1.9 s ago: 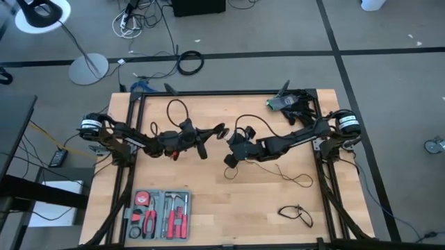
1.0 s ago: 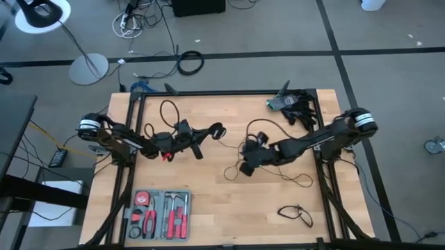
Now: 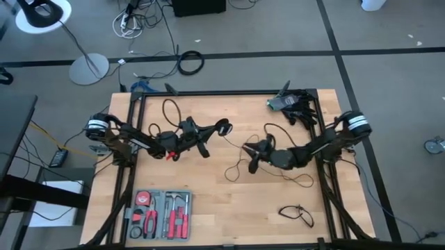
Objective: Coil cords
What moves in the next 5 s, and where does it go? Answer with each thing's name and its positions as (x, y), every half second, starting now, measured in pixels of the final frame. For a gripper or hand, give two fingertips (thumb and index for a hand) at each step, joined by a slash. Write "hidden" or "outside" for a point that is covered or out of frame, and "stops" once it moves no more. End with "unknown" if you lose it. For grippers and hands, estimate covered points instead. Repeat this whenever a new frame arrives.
black wire spool: (224, 127) (224, 130) (225, 132) (225, 132) (225, 131) (222, 131) (221, 132) (221, 133) (232, 136) stops
robot's left gripper: (216, 126)/(216, 126) (215, 126)/(215, 126) (219, 133)/(219, 133) (228, 135)/(228, 135) (227, 129)/(227, 129) (215, 129)/(215, 129) (213, 130)/(213, 130) (214, 131)/(214, 131) (227, 134)/(227, 134) stops
robot's right gripper: (241, 147)/(243, 144) (234, 147)/(236, 144) (242, 140)/(242, 140) (239, 136)/(239, 136) (226, 150)/(227, 149) (244, 150)/(246, 146) (255, 152)/(259, 148) (258, 159)/(261, 155) (257, 153)/(258, 150) stops

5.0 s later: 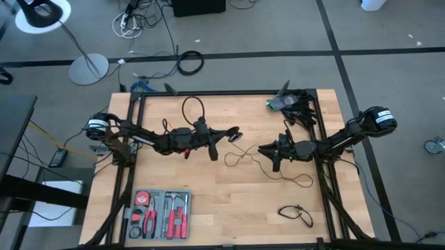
black wire spool: (234, 135) (234, 135) (234, 137) (235, 139) (235, 140) (235, 141) (235, 142) (234, 145) (234, 146) (234, 144) (232, 138)
robot's left gripper: (228, 132)/(228, 132) (227, 132)/(227, 132) (227, 132)/(227, 132) (229, 135)/(229, 135) (229, 137)/(229, 137) (229, 137)/(229, 137) (229, 136)/(230, 138) (230, 141)/(230, 145) (230, 145)/(230, 147) (230, 144)/(230, 144) (229, 140)/(229, 140)
robot's right gripper: (258, 150)/(259, 148) (258, 150)/(259, 147) (255, 148)/(256, 146) (249, 143)/(250, 140) (242, 144)/(242, 141) (240, 145)/(240, 145) (240, 144)/(240, 144) (240, 147)/(240, 147) (240, 147)/(240, 147) (240, 146)/(240, 143) (244, 148)/(243, 143)

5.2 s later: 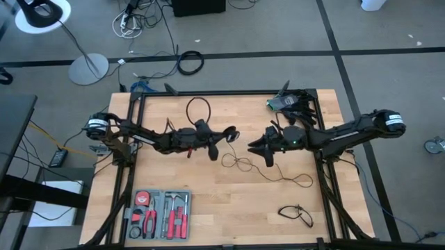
black wire spool: (231, 134) (228, 131) (221, 130) (215, 128) (213, 127) (213, 129) (216, 135) (217, 136) (221, 132) (222, 128) (218, 131)
thin dark wire: (259, 167) (261, 163) (259, 162) (257, 161) (257, 161) (257, 160) (258, 158) (259, 150) (252, 152) (251, 158) (253, 160)
person's hand: outside outside outside outside outside outside outside outside outside (414, 95)/(414, 101) (391, 85)/(394, 90)
robot's left gripper: (226, 134)/(226, 134) (223, 132)/(223, 132) (214, 126)/(214, 126) (208, 128)/(208, 128) (208, 129)/(208, 129) (209, 130)/(209, 130) (212, 135)/(212, 135) (213, 137)/(213, 137) (217, 133)/(217, 133) stops
robot's right gripper: (248, 150)/(249, 146) (254, 154)/(255, 151) (249, 162)/(250, 160) (242, 154)/(243, 152) (227, 152)/(229, 149) (223, 150)/(223, 148) (229, 141)/(229, 141) (236, 126)/(236, 126) (216, 134)/(216, 134) (216, 151)/(216, 151) (235, 147)/(235, 147)

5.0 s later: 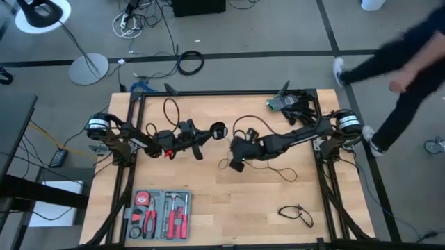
thin dark wire: (253, 160) (256, 157) (256, 156) (255, 155) (253, 156) (252, 158) (252, 159) (252, 159) (253, 158) (252, 156) (250, 151)
robot's right gripper: (235, 147)/(235, 147) (239, 130)/(239, 130) (223, 131)/(223, 131) (218, 143)/(218, 142) (238, 145)/(239, 144) (262, 146)/(262, 146) (242, 147)/(242, 147) (227, 152)/(227, 148) (225, 150)/(225, 149) (236, 134)/(236, 134) (224, 128)/(224, 128)

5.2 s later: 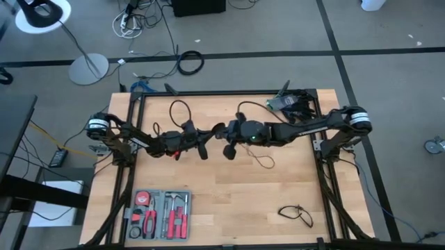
thin dark wire: (249, 149) (241, 145) (236, 142) (236, 143) (236, 144) (236, 144) (236, 143) (232, 138) (229, 133) (220, 141) (218, 144)
robot's right gripper: (217, 134)/(217, 134) (216, 146)/(216, 145) (234, 158)/(235, 155) (255, 151)/(256, 150) (248, 146)/(248, 146) (241, 137)/(242, 133) (230, 139)/(232, 135) (242, 126)/(242, 126) (232, 123)/(232, 123) (219, 149)/(219, 149) (223, 152)/(223, 152)

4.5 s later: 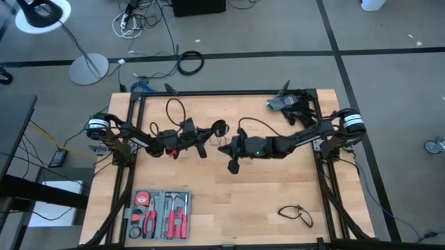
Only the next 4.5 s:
black wire spool: (220, 128) (220, 131) (221, 136) (220, 137) (221, 124) (223, 128) (225, 131) (226, 138) stops
thin dark wire: (220, 141) (218, 144) (223, 145) (239, 142) (234, 142) (238, 143) (242, 143) (245, 142) (243, 141) (249, 146)
robot's left gripper: (216, 130)/(216, 130) (216, 131)/(216, 131) (217, 137)/(217, 137) (216, 136)/(216, 136) (216, 125)/(216, 125) (220, 122)/(220, 122) (222, 129)/(222, 129) (222, 139)/(222, 139) (219, 134)/(219, 134) (222, 137)/(222, 137)
robot's right gripper: (219, 149)/(219, 149) (223, 152)/(223, 152) (237, 147)/(237, 147) (262, 139)/(262, 139) (239, 157)/(239, 157) (241, 159)/(241, 159) (261, 154)/(261, 154) (265, 142)/(265, 142) (246, 143)/(246, 143) (270, 144)/(270, 144)

